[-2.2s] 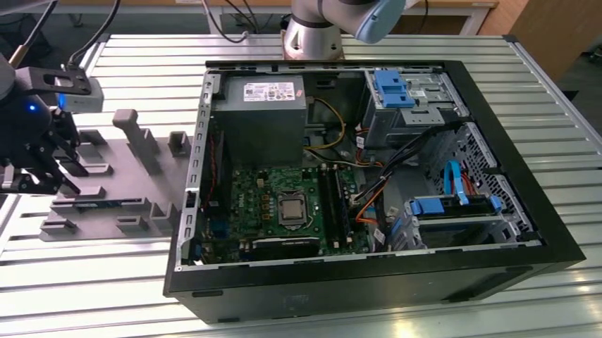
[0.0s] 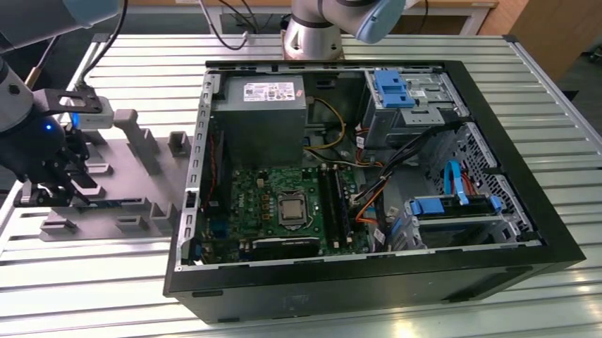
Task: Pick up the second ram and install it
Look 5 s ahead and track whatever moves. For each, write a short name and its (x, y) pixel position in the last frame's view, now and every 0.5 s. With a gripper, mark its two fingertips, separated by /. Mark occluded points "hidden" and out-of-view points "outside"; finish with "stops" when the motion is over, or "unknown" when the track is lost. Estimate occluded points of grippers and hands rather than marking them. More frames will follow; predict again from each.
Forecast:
gripper: (91, 190)/(85, 207) (90, 191)/(84, 207) (91, 191)/(84, 208) (93, 193)/(86, 209) (94, 195)/(88, 211) (96, 197)/(90, 212) (98, 198)/(92, 214) (97, 199)/(92, 215) stops

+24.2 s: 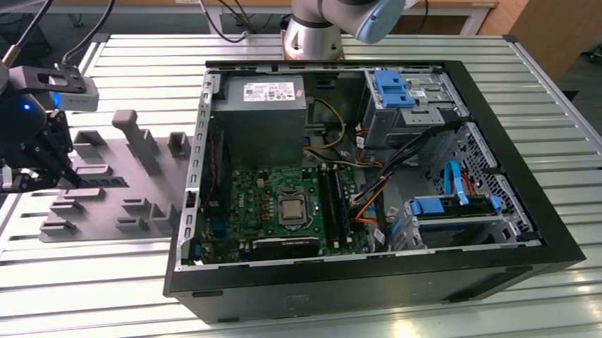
RAM stick: (78, 183) (77, 182) (76, 180) (74, 179) (73, 177) (72, 176) (71, 175) (69, 173) (68, 172) stops
gripper: (75, 187)/(74, 189) (74, 186)/(73, 188) (73, 184)/(72, 187) (71, 183)/(70, 185) (70, 181)/(69, 184) (68, 180)/(67, 182) (67, 179)/(66, 181) (66, 177)/(65, 180) (64, 176)/(63, 178) stops

